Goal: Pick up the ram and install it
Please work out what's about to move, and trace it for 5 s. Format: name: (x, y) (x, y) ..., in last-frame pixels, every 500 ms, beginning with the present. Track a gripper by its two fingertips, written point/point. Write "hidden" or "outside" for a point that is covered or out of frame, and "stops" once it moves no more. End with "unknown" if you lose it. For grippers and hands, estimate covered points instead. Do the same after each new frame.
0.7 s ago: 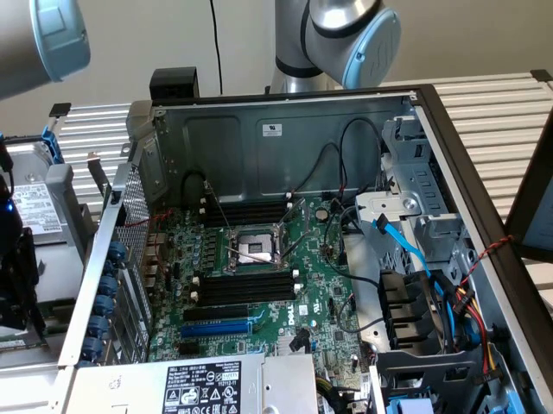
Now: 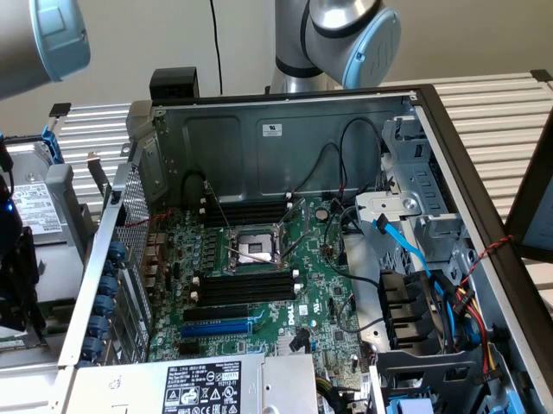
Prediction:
green RAM stick: (17, 338) (17, 338) (17, 338) (18, 339) (18, 340) (17, 338) (15, 334) (14, 329) (9, 321) (4, 301) (2, 280)
black robot gripper: (31, 343)/(35, 329) (31, 342)/(34, 332) (31, 342)/(34, 334) (31, 342)/(33, 335) (30, 342)/(33, 336) (29, 339)/(32, 333) (27, 335)/(30, 329) (25, 330)/(28, 324) (20, 320)/(22, 314) (11, 305)/(14, 298) (3, 292)/(7, 285)

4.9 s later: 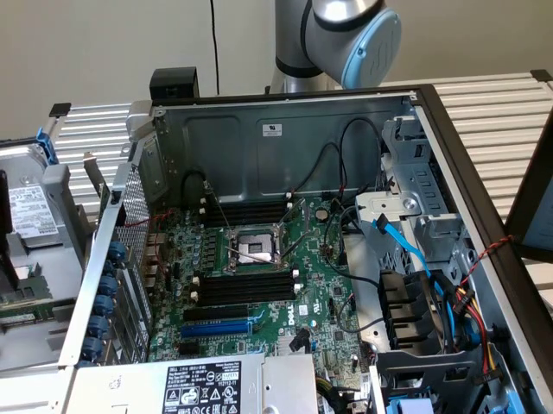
green RAM stick: (2, 282) (1, 272) (1, 258) (1, 239) (1, 219) (0, 205) (0, 199) (0, 193) (1, 186) (1, 184) (6, 184)
black robot gripper: (3, 292)/(7, 285) outside outside outside outside outside outside outside outside outside (7, 182)/(8, 176)

